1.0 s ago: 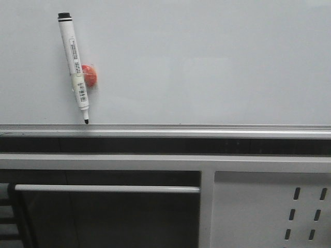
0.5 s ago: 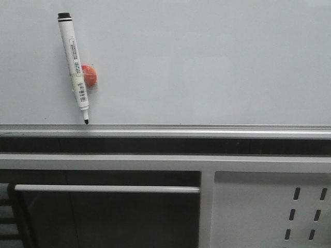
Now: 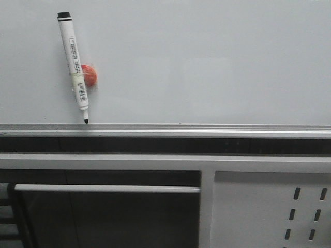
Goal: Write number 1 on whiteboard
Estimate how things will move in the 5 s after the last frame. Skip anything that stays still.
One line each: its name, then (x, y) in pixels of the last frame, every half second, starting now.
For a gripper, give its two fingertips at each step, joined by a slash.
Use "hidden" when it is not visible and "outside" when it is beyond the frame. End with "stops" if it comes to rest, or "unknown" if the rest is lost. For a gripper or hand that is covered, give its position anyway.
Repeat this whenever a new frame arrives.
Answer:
white marker with red magnet: (76, 68) (76, 68) (76, 68) (76, 68) (76, 68) (76, 68) (76, 68) (76, 68) (76, 68) (78, 68) (93, 70)
robot's left gripper: outside outside outside outside outside (7, 31)/(46, 30) (53, 119)/(88, 124) (64, 106)/(97, 108) (70, 98)/(102, 99) (83, 99)/(89, 99) (94, 113)/(100, 114)

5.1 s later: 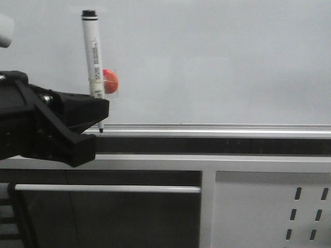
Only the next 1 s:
white marker with red magnet: (96, 71) (138, 81) (149, 96)
robot's left gripper: (100, 108)/(106, 110) (127, 115)/(131, 122) (133, 117)/(134, 125)

